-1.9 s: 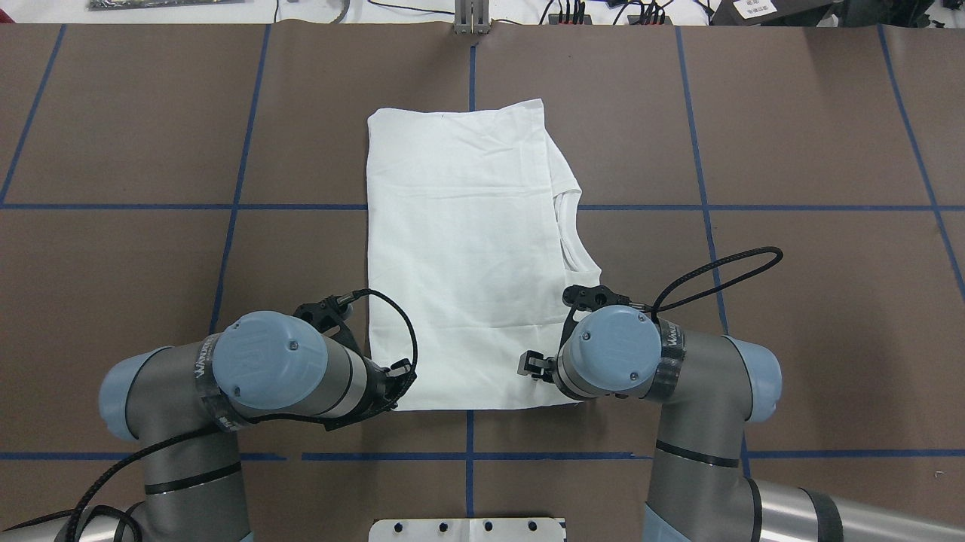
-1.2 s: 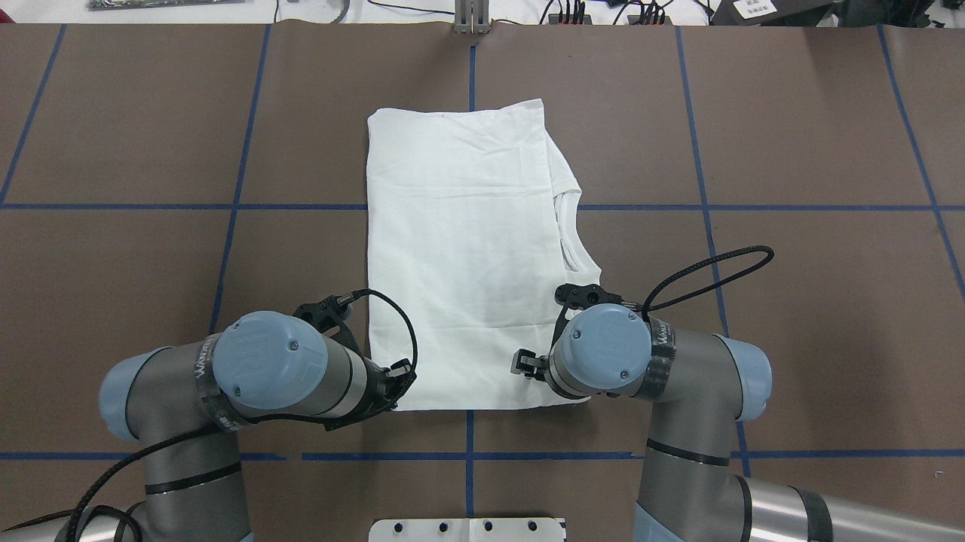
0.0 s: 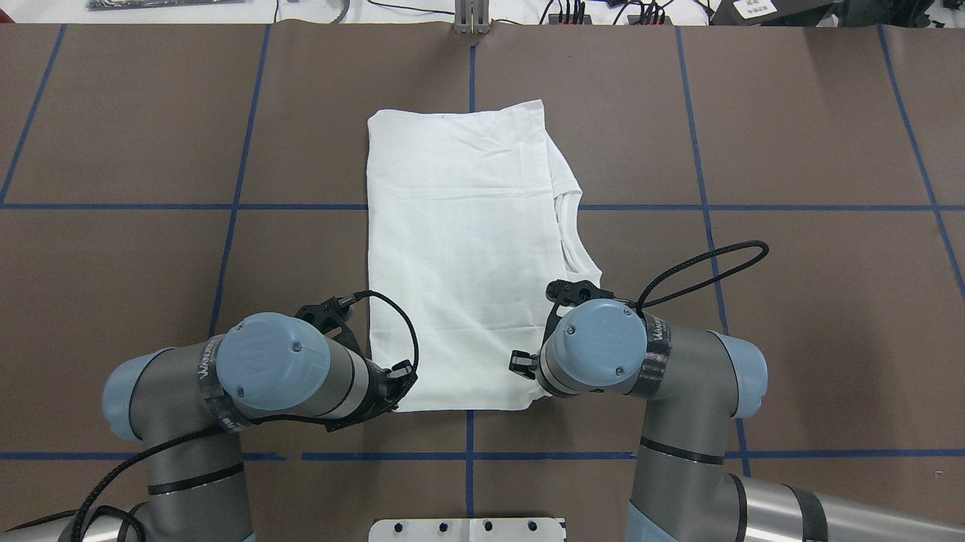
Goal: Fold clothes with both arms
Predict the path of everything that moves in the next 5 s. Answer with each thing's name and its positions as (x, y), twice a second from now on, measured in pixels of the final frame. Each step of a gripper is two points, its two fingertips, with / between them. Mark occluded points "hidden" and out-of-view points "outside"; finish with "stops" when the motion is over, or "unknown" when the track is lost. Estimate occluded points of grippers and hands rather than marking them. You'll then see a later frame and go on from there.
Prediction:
white T-shirt: (472, 262) (472, 263) (470, 306) (469, 339) (469, 327) (472, 295) (470, 285) (468, 278) stops
robot's left gripper: (390, 403)/(391, 403) (392, 403)/(393, 402) (386, 433)/(387, 432) (373, 480)/(375, 480) (371, 447)/(372, 446) (356, 350)/(357, 349) (364, 285)/(366, 284) (363, 231)/(364, 231) (374, 218)/(375, 217) (377, 217)/(378, 217) (371, 221)/(385, 213)
robot's right gripper: (545, 379)/(551, 380) (538, 375)/(544, 376) (546, 408)/(552, 409) (539, 455)/(546, 457) (537, 407)/(543, 409) (527, 330)/(534, 332) (522, 276)/(528, 278) (517, 246)/(523, 249) (520, 221)/(526, 223) (520, 219)/(525, 221) (509, 216)/(537, 226)

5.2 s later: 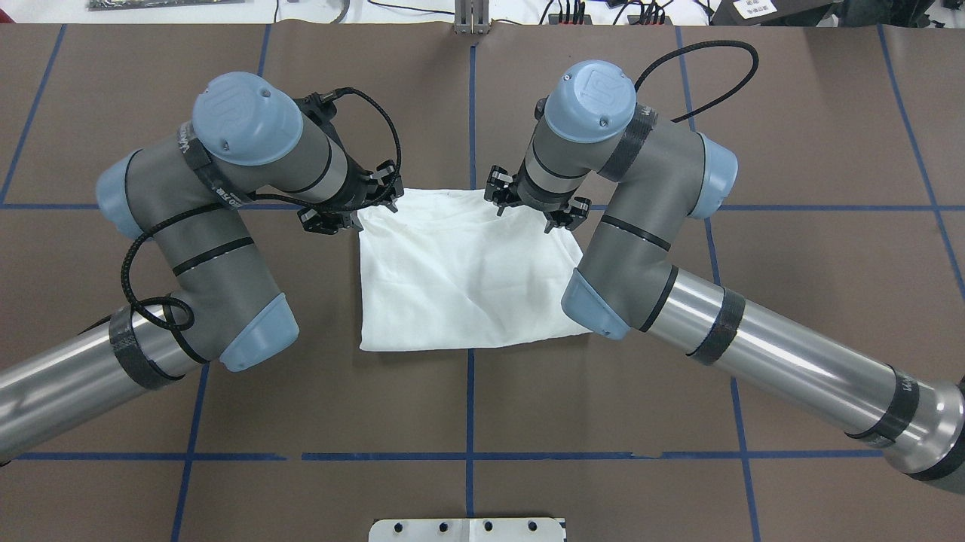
robot's left gripper: (365, 221)/(387, 210) (318, 207)/(370, 181) (229, 171)/(286, 157) (78, 140)/(140, 141) outside/(8, 155) outside outside outside outside outside outside
robot's right gripper: (505, 213)/(542, 227) (499, 200)/(553, 217) (592, 153)/(648, 155) (750, 141)/(805, 133) (886, 156)/(939, 148) outside outside outside outside outside outside

